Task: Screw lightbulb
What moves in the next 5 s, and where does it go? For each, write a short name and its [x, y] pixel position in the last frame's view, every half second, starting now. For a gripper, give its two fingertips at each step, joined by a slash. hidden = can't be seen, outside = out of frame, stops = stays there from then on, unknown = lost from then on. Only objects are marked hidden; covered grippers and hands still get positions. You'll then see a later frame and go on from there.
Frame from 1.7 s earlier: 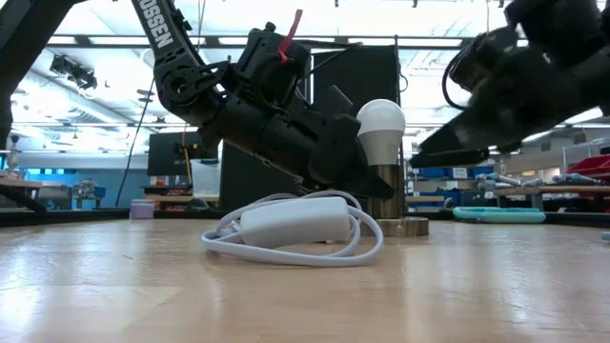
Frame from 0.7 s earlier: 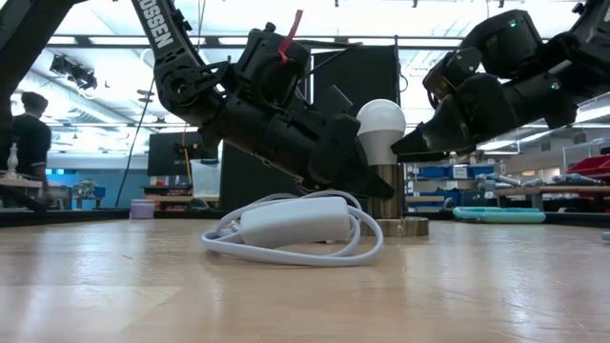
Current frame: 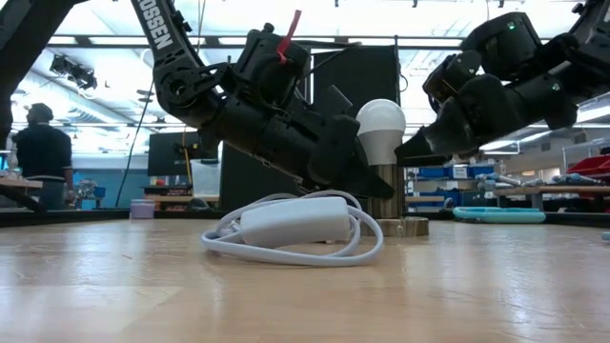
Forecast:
robot's right gripper: [397, 153]/[387, 163] [402, 155]/[390, 165] [401, 154]/[392, 168] [402, 155]/[393, 167] [413, 169]/[403, 184] [411, 165]/[400, 181] [403, 152]/[391, 165] [405, 139]/[390, 153] [431, 134]/[407, 156] [414, 143]/[404, 154] [392, 153]/[383, 163]

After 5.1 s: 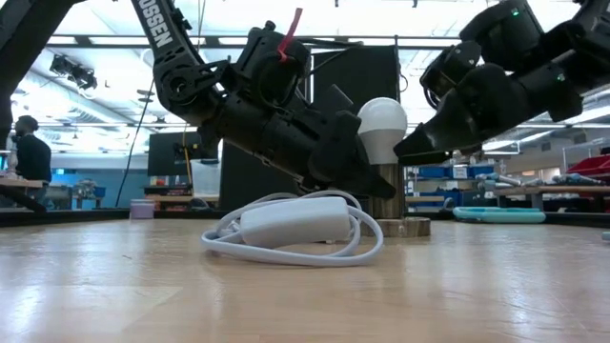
robot's right gripper: [399, 149]/[387, 161] [429, 135]/[414, 148] [400, 159]/[390, 166] [381, 155]/[372, 162] [379, 158]/[372, 165] [408, 147]/[398, 155] [401, 158]/[399, 161] [401, 164]/[390, 169] [405, 140]/[380, 153] [398, 152]/[374, 162] [431, 136]/[399, 153]

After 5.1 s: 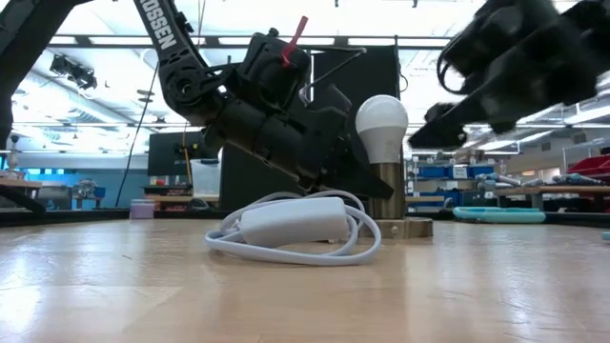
white lightbulb: [382, 131] [381, 131] [382, 131] [382, 131] [382, 131] [383, 131] [383, 131] [383, 131] [380, 135] [371, 138] [372, 138]
robot's left gripper: [376, 207]/[384, 204] [375, 207]/[384, 204] [377, 204]/[386, 200] [378, 203]/[386, 200] [378, 204]/[386, 200] [377, 206]/[385, 202] [376, 207]/[384, 203] [377, 204]/[386, 200] [373, 203]/[384, 199] [369, 198]/[383, 194] [365, 198]/[379, 196]
robot's right gripper: [448, 121]/[411, 144] [447, 145]/[423, 156] [438, 171]/[421, 179] [421, 168]/[402, 179] [402, 148]/[380, 161] [430, 146]/[402, 163] [412, 143]/[392, 156] [389, 145]/[375, 154] [380, 150]/[375, 156] [374, 150]/[376, 156] [361, 155]/[371, 158]

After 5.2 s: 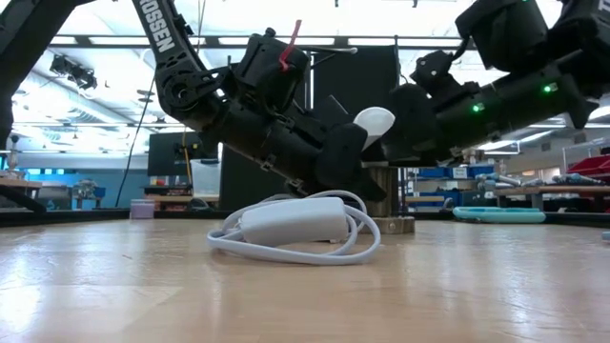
white lightbulb: [374, 138] [373, 138] [375, 138] [376, 137] [376, 137] [374, 139] [371, 140] [370, 139] [372, 138] [383, 131] [386, 129]
metal lamp base: [380, 207] [380, 207] [382, 207] [383, 207] [383, 207] [382, 207] [379, 207] [379, 207] [381, 207] [391, 207] [394, 207]
robot's left gripper: [365, 196]/[380, 193] [365, 197]/[380, 195] [368, 199]/[382, 196] [371, 200]/[384, 197] [372, 200]/[384, 197] [367, 200]/[381, 198] [362, 200]/[377, 198] [361, 200]/[376, 198] [366, 202]/[380, 200] [380, 203]/[388, 201] [383, 204]/[389, 201]
robot's right gripper: [364, 155]/[376, 160] [363, 154]/[375, 158] [397, 154]/[386, 157] [379, 161]/[366, 169] [374, 157]/[365, 163] [369, 161]/[366, 165] [357, 162]/[365, 167] [353, 160]/[367, 163] [361, 154]/[372, 162] [388, 151]/[371, 163] [385, 140]/[361, 157]

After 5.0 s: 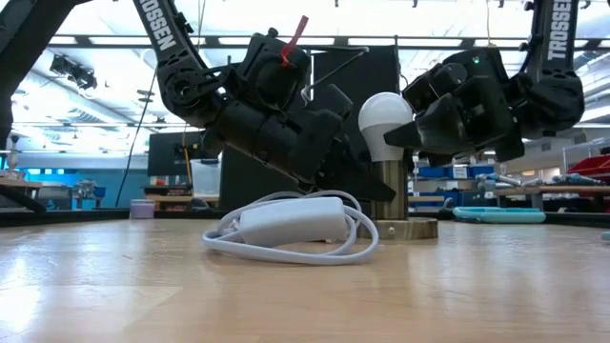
robot's left gripper: [383, 204]/[389, 201] [383, 203]/[389, 200] [372, 207]/[383, 204] [368, 202]/[382, 200] [367, 203]/[381, 199] [372, 202]/[385, 199] [377, 203]/[388, 198] stops
robot's right gripper: [384, 140]/[360, 157] [380, 146]/[365, 157] [361, 156]/[357, 163] [361, 162]/[369, 163] [358, 162]/[369, 164] [376, 160]/[378, 168] [404, 167]/[385, 180] [397, 149]/[377, 163] [382, 149]/[368, 163] [383, 146]/[369, 164] [382, 151]/[371, 167]

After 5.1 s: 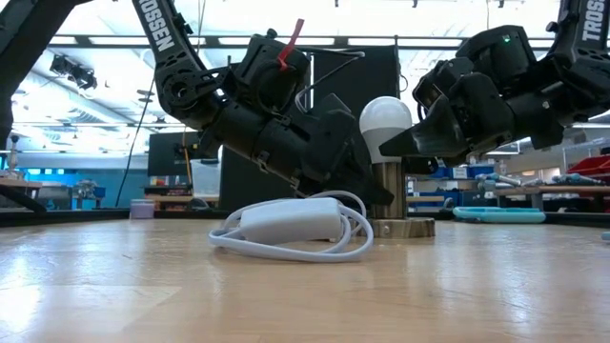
white lightbulb: [386, 131] [388, 128] [390, 126] [391, 125] [392, 125] [392, 126] [388, 128] [385, 130] [382, 134] [371, 137] [362, 139]
metal lamp base: [392, 207] [394, 207] [396, 207] [397, 207] [398, 207] [398, 207] [395, 207] [392, 207] [388, 207] [377, 205] [369, 203]
robot's left gripper: [378, 204]/[389, 198] [379, 204]/[390, 197] [383, 205]/[392, 197] [384, 205]/[392, 196] [383, 206]/[392, 197] [382, 208]/[391, 199] [381, 208]/[390, 200] [376, 208]/[388, 202] [371, 206]/[385, 200] [361, 202]/[378, 196] [355, 199]/[373, 193]
robot's right gripper: [382, 151]/[371, 167] [388, 151]/[372, 166] [399, 143]/[375, 160] [392, 144]/[372, 161] [392, 140]/[371, 156] [397, 155]/[381, 166] [394, 156]/[383, 163] [389, 159]/[386, 165] [384, 160]/[386, 165] [379, 159]/[386, 166] [368, 157]/[377, 164]

